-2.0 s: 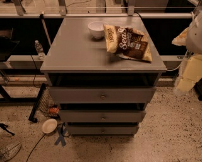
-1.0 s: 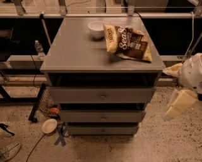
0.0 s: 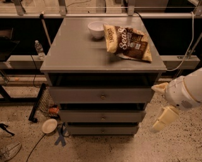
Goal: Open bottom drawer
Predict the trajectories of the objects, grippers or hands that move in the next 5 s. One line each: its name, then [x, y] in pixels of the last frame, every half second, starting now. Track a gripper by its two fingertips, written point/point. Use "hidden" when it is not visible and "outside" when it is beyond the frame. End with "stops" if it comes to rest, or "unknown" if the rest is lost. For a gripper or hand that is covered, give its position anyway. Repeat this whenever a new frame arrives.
robot gripper with yellow fingers: [152, 88]/[152, 131] [148, 97]/[146, 136] [144, 107]/[139, 141] [142, 108]/[138, 142] [137, 111]/[133, 143] [130, 115]/[126, 146] [128, 119]/[124, 149] [129, 120]/[124, 149] [130, 123]/[125, 150] [131, 125]/[125, 150] [131, 128]/[125, 152]

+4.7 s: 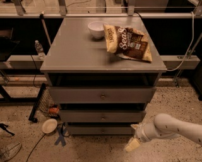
robot gripper with yellow fingers: [131, 125]/[125, 151] [131, 129]/[125, 153] [130, 130]/[125, 153] [129, 130]/[124, 153] [126, 128]/[123, 151] [124, 126]/[122, 150] [123, 126]/[122, 149] [123, 124]/[122, 148] stops

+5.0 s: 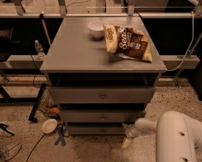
robot gripper with yellow fingers: [122, 123]/[123, 148] [122, 123]/[122, 147] [122, 123]/[122, 144] [122, 123]/[121, 141] [122, 123]/[120, 135] [121, 124]/[120, 134] [121, 124]/[120, 133] [121, 124]/[120, 133] [121, 126]/[120, 134] [121, 127]/[120, 135] [121, 128]/[120, 137]

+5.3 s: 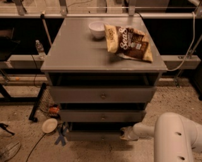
gray bottom drawer: [103, 132] [103, 133] [103, 134] [103, 135] [102, 137] [102, 138] [102, 138] [102, 138] [102, 139] [103, 141] [103, 143]
robot gripper with yellow fingers: [121, 129]/[120, 137] [121, 132]/[121, 140] [122, 134]/[122, 143] [122, 136]/[122, 144] [123, 139]/[123, 147] [124, 142]/[123, 151] [124, 142]/[123, 151] [124, 142]/[123, 151] [125, 144]/[124, 153] [125, 147]/[124, 157] [126, 150]/[125, 159]

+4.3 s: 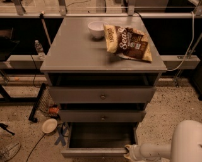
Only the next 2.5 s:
robot gripper with yellow fingers: [125, 146]/[124, 156] [125, 149]/[125, 159] [126, 150]/[125, 159] [126, 150]/[125, 160] [125, 150]/[126, 161] [127, 146]/[127, 161]

